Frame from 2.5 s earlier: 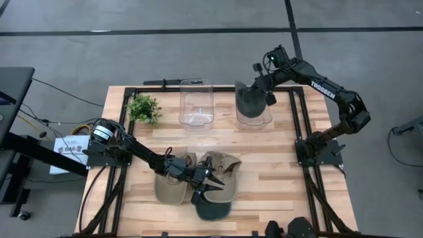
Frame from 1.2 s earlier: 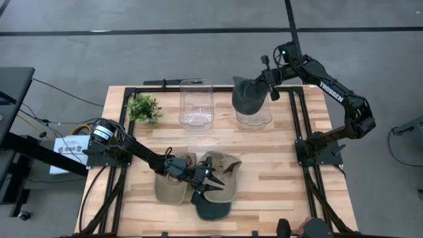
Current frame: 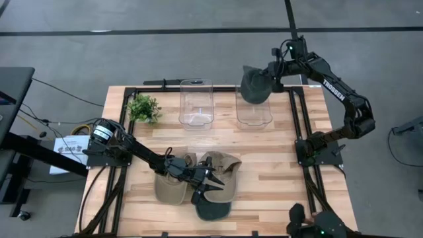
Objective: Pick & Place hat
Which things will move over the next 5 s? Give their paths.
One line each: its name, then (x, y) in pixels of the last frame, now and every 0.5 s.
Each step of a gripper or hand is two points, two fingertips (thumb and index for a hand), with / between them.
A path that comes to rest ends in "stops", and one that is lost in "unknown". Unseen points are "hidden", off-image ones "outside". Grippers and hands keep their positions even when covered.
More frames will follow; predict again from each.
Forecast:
dark green cap: (256, 85) (255, 87) (254, 89) (252, 92) (252, 89) (252, 87) (252, 92) stops
human hand: (304, 225)/(316, 214) (304, 222)/(320, 212) (303, 219)/(324, 210) (303, 217)/(329, 208) (303, 217)/(329, 204) (303, 216)/(330, 201) (304, 223)/(326, 210) (306, 225)/(324, 214) (308, 227)/(320, 217) (308, 229)/(319, 219) (308, 230)/(319, 222)
robot's right gripper: (259, 74)/(259, 74) (253, 87)/(253, 87) (257, 86)/(257, 86) (260, 79)/(260, 79) (262, 74)/(262, 74) (261, 75)/(261, 75) (259, 85)/(259, 85) (261, 75)/(261, 75) (258, 78)/(258, 78) (256, 79)/(257, 76) (257, 85)/(259, 76)

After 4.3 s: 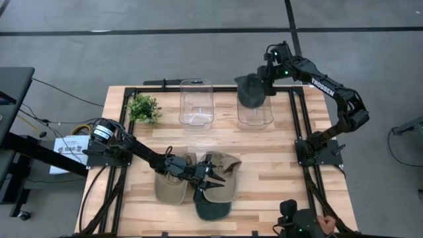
robot's left gripper: (225, 182)/(224, 186) (225, 182)/(224, 186) (225, 182)/(224, 186) (225, 182)/(224, 186) (224, 184)/(223, 188) (222, 190)/(221, 194) (218, 197)/(216, 201) (218, 197)/(216, 201) (218, 197)/(216, 201) (215, 200)/(214, 204) (211, 206)/(210, 209)
robot's right gripper: (257, 78)/(257, 77) (256, 81)/(258, 75) (256, 88)/(257, 79) (255, 76)/(257, 68) (256, 95)/(254, 87) (279, 150)/(270, 147) (289, 176)/(278, 175) (261, 173)/(251, 172) (226, 164)/(223, 158) (247, 171)/(245, 163) (259, 189)/(253, 180)

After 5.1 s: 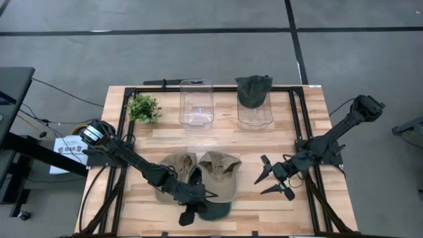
robot's left gripper: (206, 210)/(205, 213) (200, 214)/(198, 218) (200, 209)/(198, 212) (198, 209)/(196, 213) (196, 206)/(194, 209) (188, 199)/(186, 202) (195, 198)/(193, 201) (198, 195)/(195, 197) (197, 196)/(195, 199) (199, 196)/(197, 199) (201, 195)/(201, 195)
robot's right gripper: (260, 193)/(254, 185) (258, 194)/(253, 186) (256, 192)/(252, 184) (250, 182)/(247, 175) (241, 183)/(239, 177) (238, 185)/(235, 178) stops

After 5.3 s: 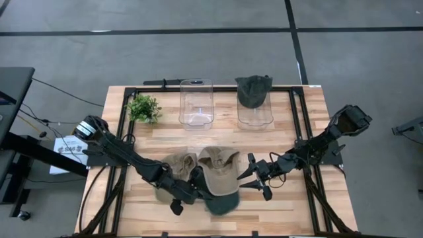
dark green cap: (215, 188) (215, 188) (216, 186) (217, 183) (216, 172) (214, 152) (220, 150) (223, 154) (216, 163) (210, 172) (204, 182)
tan cap: (219, 170) (219, 170) (219, 168) (219, 166) (219, 164) stops
robot's left gripper: (203, 196)/(203, 196) (198, 200)/(198, 200) (203, 196)/(201, 200) (205, 189)/(203, 194) (207, 185)/(207, 186) (203, 161)/(203, 162) (211, 157)/(211, 157) (213, 163)/(213, 163) (202, 178)/(202, 179) (195, 177)/(195, 178) (185, 195)/(184, 196)
robot's right gripper: (239, 186)/(237, 180) (239, 186)/(236, 179) (239, 186)/(237, 179) (239, 186)/(237, 179) (239, 186)/(237, 179) (239, 185)/(236, 179) (236, 183)/(235, 178) (238, 186)/(238, 185) (240, 188)/(239, 187) (233, 176)/(233, 174) (227, 168)/(228, 167)

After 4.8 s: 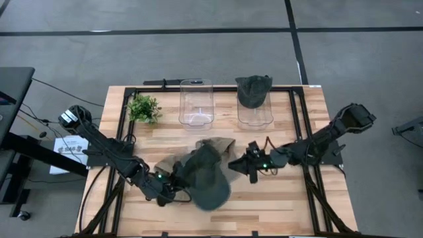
dark green cap: (206, 177) (201, 190) (202, 188) (202, 186) (204, 185) (206, 183) (209, 177) (212, 171) (214, 173) (211, 174) (209, 162)
tan cap: (219, 161) (217, 161) (214, 159) (210, 159) stops
robot's left gripper: (190, 187)/(189, 188) (186, 195)/(186, 196) (188, 194)/(187, 194) (188, 194)/(188, 195) (191, 197)/(189, 200) (195, 194)/(192, 200) (201, 176)/(201, 183) (202, 173)/(204, 181) (185, 134)/(188, 138) (193, 128)/(195, 131) (206, 131)/(207, 132)
robot's right gripper: (228, 167)/(228, 165) (226, 175)/(228, 174) (219, 186)/(222, 184) (216, 192)/(216, 192) (216, 194)/(216, 193) (231, 179)/(231, 179) (240, 175)/(240, 175) (233, 173)/(233, 173) (235, 175)/(235, 175) (231, 177)/(231, 177) (225, 159)/(225, 158)

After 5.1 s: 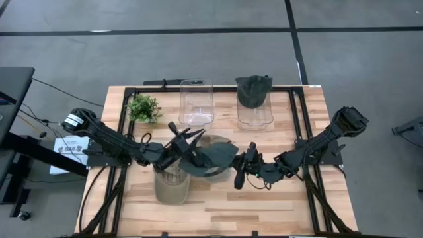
dark green cap: (209, 159) (211, 159) (211, 160) (211, 160) (209, 162) (208, 162) (208, 160) (210, 162) (210, 163) (211, 164) (217, 167)
robot's left gripper: (204, 129)/(205, 130) (186, 108)/(187, 108) (199, 132)/(199, 133) (218, 134)/(218, 134) (222, 117)/(222, 117) (217, 111)/(217, 111) (217, 133)/(217, 134) (209, 115)/(209, 116) (212, 125)/(213, 125) (212, 128)/(212, 128) (208, 130)/(208, 130)
robot's right gripper: (224, 158)/(224, 157) (229, 165)/(229, 165) (229, 161)/(229, 161) (228, 162)/(228, 162) (224, 169)/(224, 169) (223, 169)/(223, 169) (223, 167)/(223, 166) (224, 172)/(224, 171) stops

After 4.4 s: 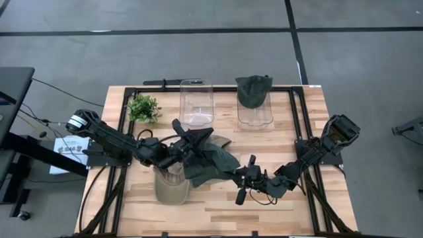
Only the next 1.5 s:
dark green cap: (210, 164) (216, 166) (221, 168) (227, 171)
robot's left gripper: (213, 129)/(213, 129) (208, 128)/(208, 128) (198, 163)/(198, 164) (192, 174)/(192, 174)
robot's right gripper: (224, 171)/(224, 171) (224, 171)/(224, 171) (229, 175)/(229, 175) (239, 180)/(239, 180)

